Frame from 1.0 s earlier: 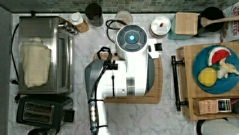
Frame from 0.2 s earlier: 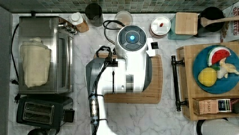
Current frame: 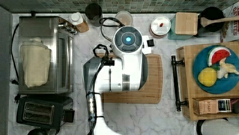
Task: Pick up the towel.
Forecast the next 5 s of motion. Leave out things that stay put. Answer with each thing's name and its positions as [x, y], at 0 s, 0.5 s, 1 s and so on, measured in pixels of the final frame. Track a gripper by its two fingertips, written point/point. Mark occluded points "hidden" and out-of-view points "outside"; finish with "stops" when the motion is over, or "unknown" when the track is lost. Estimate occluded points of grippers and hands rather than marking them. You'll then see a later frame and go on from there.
beige folded towel: [35, 63] [35, 63] [35, 63] [35, 63] [35, 63] [35, 63] [35, 63] hidden hidden [74, 56] [112, 56]
gripper: [124, 55]/[121, 53] [109, 56]/[97, 51] [84, 58]/[64, 55] [62, 62]/[41, 64] [52, 59]/[31, 62] [51, 57]/[31, 59] [42, 58]/[29, 60] [35, 55]/[31, 56] [46, 48]/[42, 48] [80, 55]/[76, 54] [120, 57]/[117, 54]

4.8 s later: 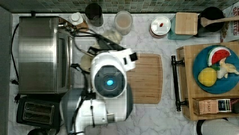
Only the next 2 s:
beige folded towel: [102, 52] [128, 62] [137, 63] stops
gripper: [105, 54]/[102, 53] [133, 63]/[130, 60] [139, 62]/[136, 59] stops

